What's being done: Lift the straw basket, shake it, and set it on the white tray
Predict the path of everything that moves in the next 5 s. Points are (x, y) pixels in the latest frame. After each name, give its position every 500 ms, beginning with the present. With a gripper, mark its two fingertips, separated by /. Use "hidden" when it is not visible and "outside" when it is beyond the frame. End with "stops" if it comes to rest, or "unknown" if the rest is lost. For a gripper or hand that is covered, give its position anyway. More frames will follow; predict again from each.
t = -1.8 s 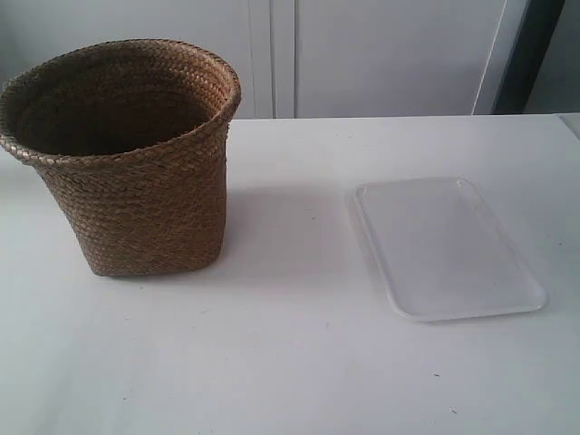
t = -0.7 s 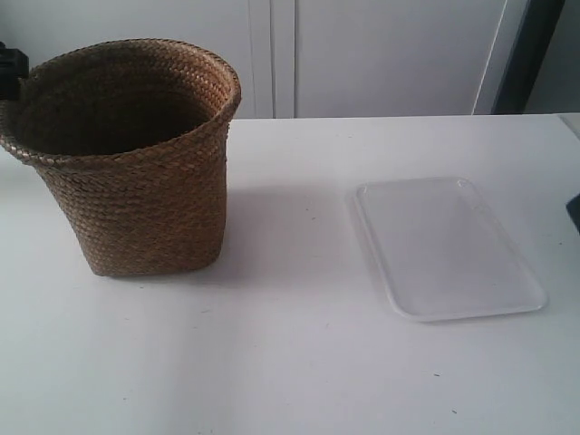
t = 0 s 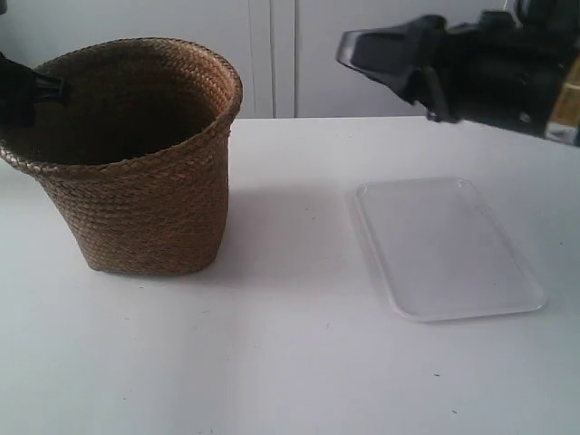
woven straw basket: (127, 154) (126, 154) (134, 154) (159, 144) (188, 171) (212, 220) (227, 238) (229, 243) (226, 224) (230, 225) (220, 200)
red cylinder: hidden hidden hidden (225, 187) (243, 210) (268, 240) (266, 235) (252, 246) (251, 215) (291, 232) (279, 254)
red cylinder: hidden hidden hidden (224, 161) (229, 181) (238, 202) (241, 190) (223, 217) (208, 208) (252, 206) (236, 213)
red cylinder: hidden hidden hidden (216, 221) (234, 247) (251, 282) (227, 284) (227, 296) (245, 274) (240, 256) (228, 277)
red cylinder: hidden hidden hidden (166, 205) (177, 231) (198, 261) (214, 247) (207, 265) (209, 250) (211, 230) (190, 236)
left gripper: (68, 91)/(36, 116) (68, 92)/(36, 117) (79, 91)/(54, 117) (104, 109)/(84, 143) (93, 164)/(68, 229) (63, 222)/(29, 323) (71, 228)/(29, 332) (89, 229)/(58, 318) (93, 209)/(61, 295) (91, 220)/(60, 307) (94, 184)/(30, 268)
right gripper: (339, 56)/(346, 34) (259, 73)/(265, 51) (212, 85)/(218, 90) (219, 69)/(233, 89) (284, 109)/(297, 151) (364, 187)/(369, 261) (391, 218)/(393, 291) (375, 217)/(365, 286) (370, 200)/(355, 271) (377, 196)/(369, 275) (362, 157)/(367, 234)

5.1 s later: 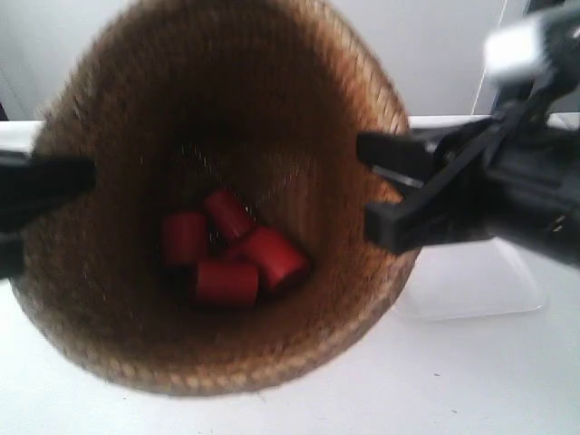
woven straw basket: (217, 194) (376, 95) (440, 122) (442, 124) (453, 134) (461, 142) (478, 141) (493, 147) (500, 150) stops
red cylinder: (274, 258) (399, 187) (460, 220) (456, 210) hidden hidden hidden hidden hidden hidden hidden
red cylinder: (229, 215) (341, 150) (414, 194) (406, 190) (396, 189) (401, 195) (441, 201) hidden hidden hidden hidden
red cylinder: (226, 283) (361, 204) hidden hidden hidden hidden hidden hidden hidden hidden hidden
red cylinder: (185, 238) (306, 173) (379, 206) (377, 200) hidden hidden hidden hidden hidden hidden hidden
left gripper: (94, 174)/(23, 257) (214, 73)/(172, 95) (310, 83)/(292, 111) (332, 96)/(309, 121) (351, 99)/(326, 124) (351, 104)/(335, 129) (352, 101)/(346, 127) (322, 70)/(314, 96) (262, 69)/(259, 99) (161, 125)/(174, 157) (61, 180)/(88, 216)
right gripper: (358, 147)/(366, 223) (555, 20)/(527, 62) (532, 93)/(575, 118) (526, 87)/(576, 102) (539, 99)/(578, 113) (549, 113)/(578, 127) (572, 92)/(578, 113) outside outside outside outside

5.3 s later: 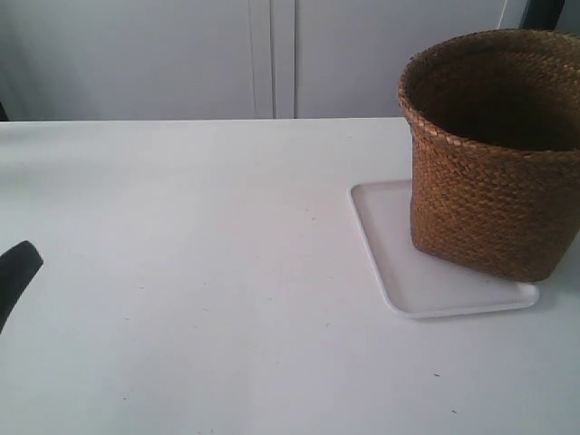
left gripper: (0, 213)/(36, 251) (7, 258)/(68, 310) (15, 280)/(65, 329) (0, 295)/(25, 341) outside outside outside outside outside outside outside

